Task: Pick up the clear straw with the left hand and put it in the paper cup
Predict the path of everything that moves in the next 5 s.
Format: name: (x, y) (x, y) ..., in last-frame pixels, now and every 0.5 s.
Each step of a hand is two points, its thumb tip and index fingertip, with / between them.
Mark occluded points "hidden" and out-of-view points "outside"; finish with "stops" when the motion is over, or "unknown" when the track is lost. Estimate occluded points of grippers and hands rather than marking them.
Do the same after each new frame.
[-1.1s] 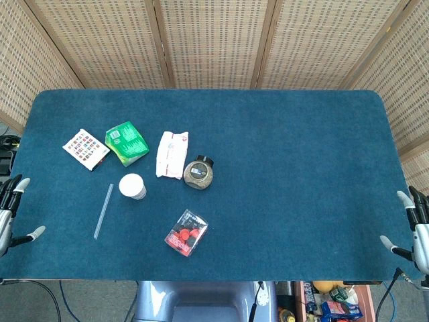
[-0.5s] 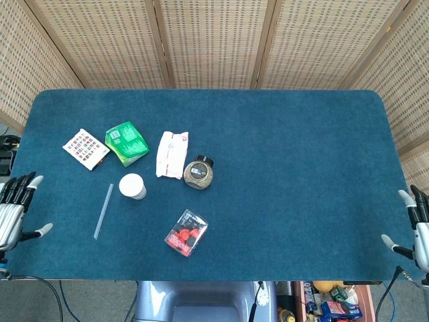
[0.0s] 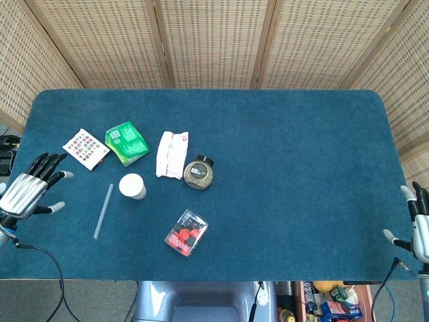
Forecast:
left hand: (64, 203)/(73, 175) (87, 186)/(95, 178) (106, 185)/(114, 183) (109, 186)/(116, 185) (109, 189)/(115, 187) (109, 190)/(116, 188) (106, 191)/(113, 190) (103, 193)/(110, 192) (102, 195)/(109, 194) stops

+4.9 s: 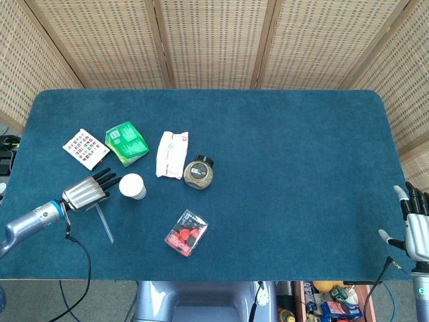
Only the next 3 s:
clear straw: (102, 216) (91, 196) (79, 161) (107, 153) (129, 157) (132, 164) (133, 170)
left hand: (100, 197)/(107, 197) (88, 178)/(97, 178) (77, 145)/(86, 145) (101, 138)/(108, 139) (123, 143)/(131, 145) (129, 150)/(137, 153) (128, 154)/(136, 157)

